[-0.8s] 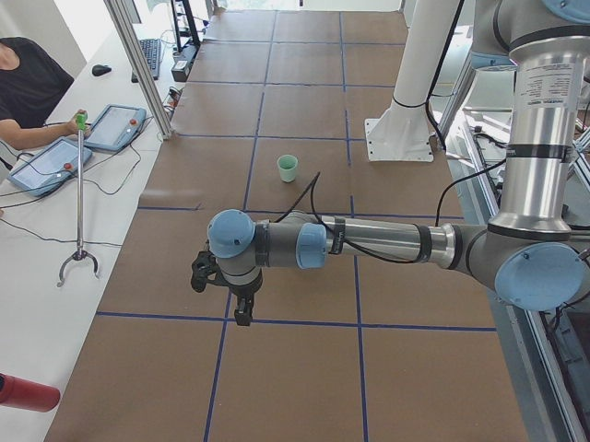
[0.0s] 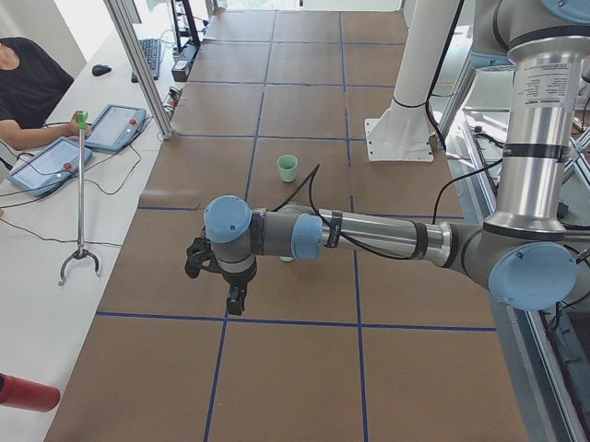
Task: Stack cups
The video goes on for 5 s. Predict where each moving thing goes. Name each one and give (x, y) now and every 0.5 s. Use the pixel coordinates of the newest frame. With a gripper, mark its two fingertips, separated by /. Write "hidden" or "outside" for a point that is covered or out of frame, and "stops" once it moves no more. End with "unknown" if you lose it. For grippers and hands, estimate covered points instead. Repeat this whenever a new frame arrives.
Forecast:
light green cup: (287, 248) (287, 248) (287, 248) (287, 248) (287, 248) (287, 248) (280, 223) (274, 195) (273, 173) (280, 157) (285, 148)
robot gripper: (234, 314)/(238, 308) (251, 295)/(253, 288) (268, 276)/(269, 268) (277, 267)/(278, 259) (280, 264)/(281, 257) (284, 262)/(285, 255) (279, 234)/(279, 228) (273, 203)/(273, 197) (274, 180)/(274, 174) (282, 164)/(281, 158) (287, 154)/(285, 149)

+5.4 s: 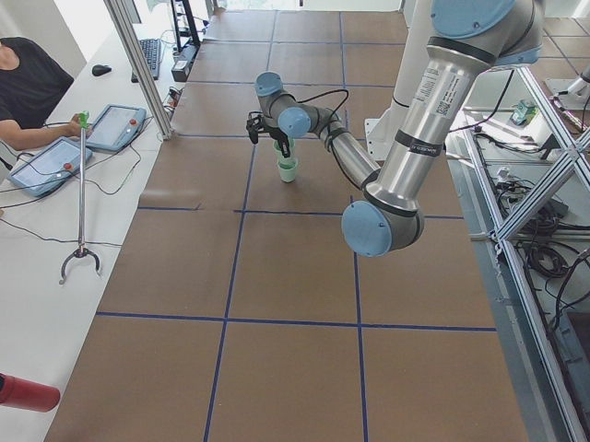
robot gripper: (287, 157)/(285, 152) (286, 159)/(284, 154) (283, 163)/(281, 158) (266, 179)/(266, 173) (249, 195)/(251, 189) (233, 237)/(237, 231) (227, 293)/(231, 286) (235, 315)/(239, 307) (243, 337)/(247, 328) stops

